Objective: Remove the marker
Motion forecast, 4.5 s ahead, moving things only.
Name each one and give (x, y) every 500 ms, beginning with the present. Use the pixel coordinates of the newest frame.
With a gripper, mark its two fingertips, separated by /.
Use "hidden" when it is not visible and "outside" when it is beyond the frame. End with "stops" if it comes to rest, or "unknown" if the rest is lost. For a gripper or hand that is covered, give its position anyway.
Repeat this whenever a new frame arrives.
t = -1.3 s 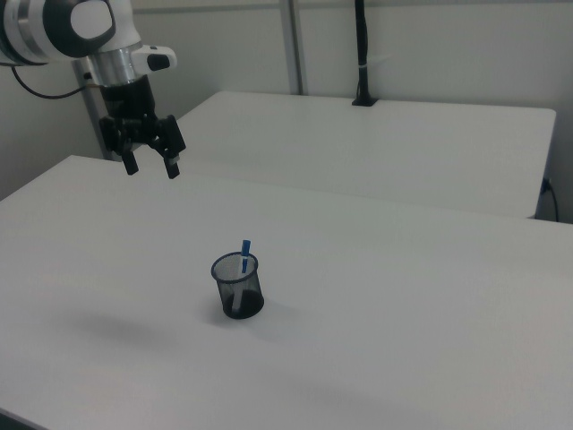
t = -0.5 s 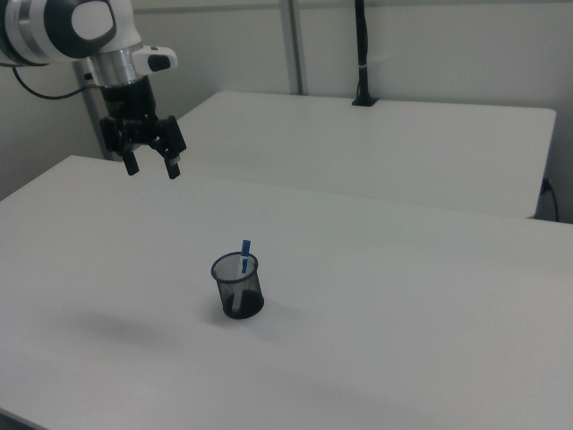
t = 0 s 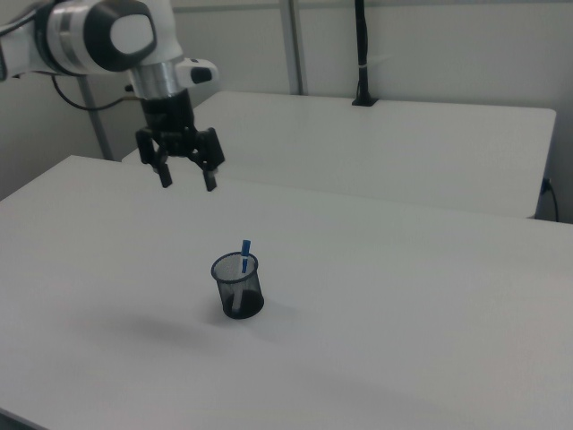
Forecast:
blue and white marker: (242, 278) (242, 278) (242, 278) (244, 278) (246, 278) (235, 274) (201, 261) (166, 249) (172, 266) (186, 284)
gripper: (210, 188)/(169, 185) (247, 214)/(211, 210) (256, 240)/(232, 237) (259, 252)/(239, 250) (254, 253)/(245, 252) (254, 241)/(247, 240) (236, 194)/(229, 193) (174, 203)/(166, 203) (161, 245)/(152, 244) (178, 232)/(146, 228)

